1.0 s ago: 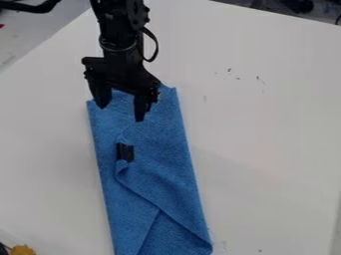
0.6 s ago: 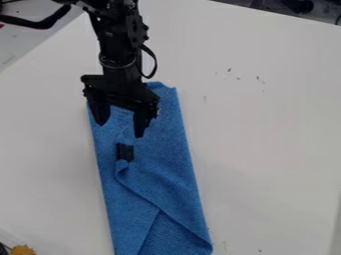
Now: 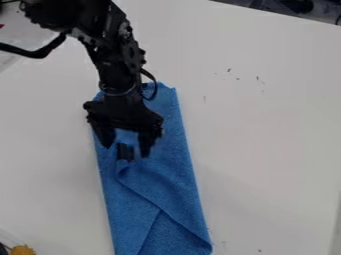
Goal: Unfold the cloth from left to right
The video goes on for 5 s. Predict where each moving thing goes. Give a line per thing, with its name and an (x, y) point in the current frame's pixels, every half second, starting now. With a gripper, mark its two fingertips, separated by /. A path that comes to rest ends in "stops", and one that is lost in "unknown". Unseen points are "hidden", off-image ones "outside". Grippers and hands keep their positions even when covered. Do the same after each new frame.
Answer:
blue cloth: (148, 174) (148, 174) (148, 174) (148, 174) (148, 174) (153, 172) (161, 168) (166, 167) (171, 166) (176, 166) (180, 166)
black robot gripper: (107, 149)/(144, 157) (110, 155)/(139, 159) (109, 156)/(138, 161) (117, 160)/(130, 162) (128, 149)/(137, 152) (161, 141)/(169, 144) (207, 137)/(215, 140) (230, 141)/(238, 144) (240, 147)/(258, 150) (251, 145)/(291, 151) (261, 136)/(305, 149)

